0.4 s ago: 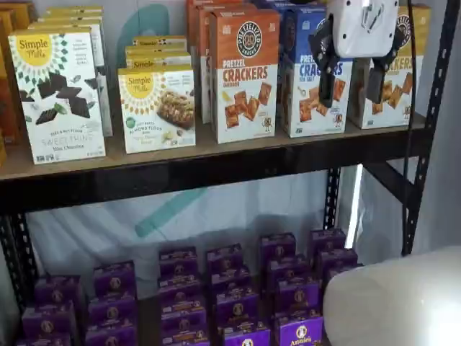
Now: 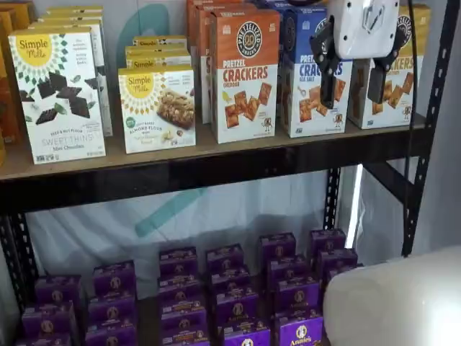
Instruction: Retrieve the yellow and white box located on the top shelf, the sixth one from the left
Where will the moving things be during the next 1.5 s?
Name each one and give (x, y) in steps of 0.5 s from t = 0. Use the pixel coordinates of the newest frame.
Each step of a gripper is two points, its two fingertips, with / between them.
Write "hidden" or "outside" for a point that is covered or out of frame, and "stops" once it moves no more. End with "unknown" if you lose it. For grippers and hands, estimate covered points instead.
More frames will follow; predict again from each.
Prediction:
robot gripper: (328, 107)/(375, 103) (336, 101)/(382, 93) (353, 82)/(395, 76) (367, 73)/(408, 68)

